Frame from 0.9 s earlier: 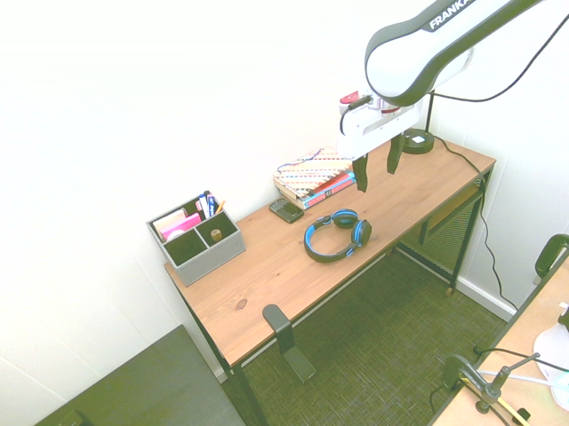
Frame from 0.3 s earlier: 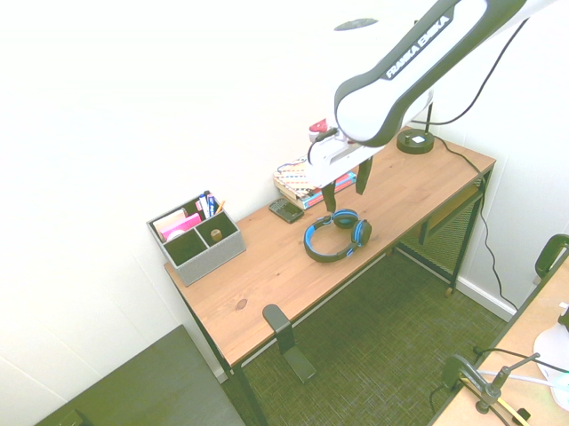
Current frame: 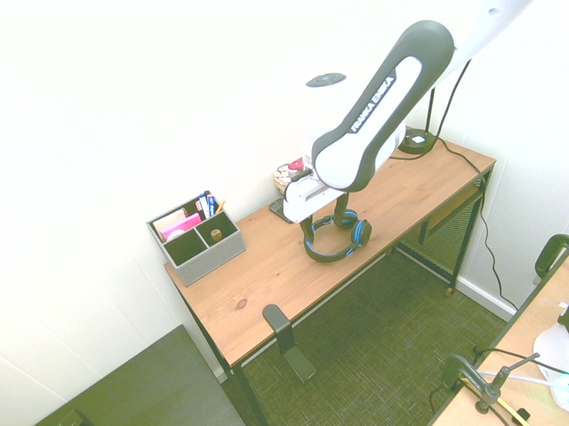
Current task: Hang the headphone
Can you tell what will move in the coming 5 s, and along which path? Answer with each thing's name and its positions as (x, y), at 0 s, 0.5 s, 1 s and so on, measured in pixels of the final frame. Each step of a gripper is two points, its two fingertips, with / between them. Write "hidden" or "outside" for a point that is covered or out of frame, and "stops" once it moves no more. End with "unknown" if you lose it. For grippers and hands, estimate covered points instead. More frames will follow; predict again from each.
black and blue headphones: (338, 236) (338, 236) (338, 236) (340, 227) (343, 215) (347, 202) (354, 237) (357, 323) (336, 360) (322, 373) (317, 379)
robot gripper: (310, 242)/(337, 225) (308, 247)/(330, 233) (305, 252)/(324, 242) (308, 245)/(322, 237) (313, 232)/(323, 227) (319, 220)/(324, 217) (327, 261)/(333, 257) (330, 346)/(335, 341) (309, 375)/(313, 370) (295, 382)/(300, 378) (293, 384)/(300, 378)

